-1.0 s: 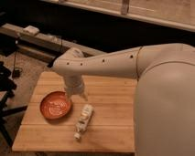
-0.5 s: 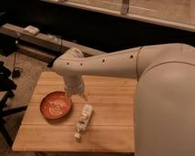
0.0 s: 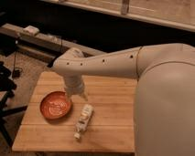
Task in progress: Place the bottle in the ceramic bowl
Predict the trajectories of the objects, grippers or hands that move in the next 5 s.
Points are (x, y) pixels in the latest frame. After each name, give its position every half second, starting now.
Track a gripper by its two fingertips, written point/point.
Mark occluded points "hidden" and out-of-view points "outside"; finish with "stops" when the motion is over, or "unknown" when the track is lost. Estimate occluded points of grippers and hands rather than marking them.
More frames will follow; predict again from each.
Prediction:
clear plastic bottle with white cap: (84, 121) (84, 121) (84, 121) (84, 121) (84, 121) (84, 121) (84, 121) (84, 121) (83, 121) (79, 116) (72, 108)
robot's right gripper: (68, 103)/(87, 101) (68, 103)/(87, 101) (68, 103)/(87, 101) (69, 109)/(87, 107) (69, 114)/(87, 112) (72, 117)/(89, 116) (75, 118)/(92, 117) (76, 119)/(93, 119) (78, 120)/(91, 120) (85, 113)/(87, 113) (80, 101)/(81, 101)

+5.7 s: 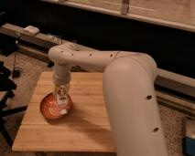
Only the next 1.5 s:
clear plastic bottle with white cap: (62, 97) (57, 98) (57, 99) (57, 100)
robot's right gripper: (62, 95)/(64, 95) (49, 98)/(61, 94) (45, 102)/(64, 93) (48, 101)/(67, 93)

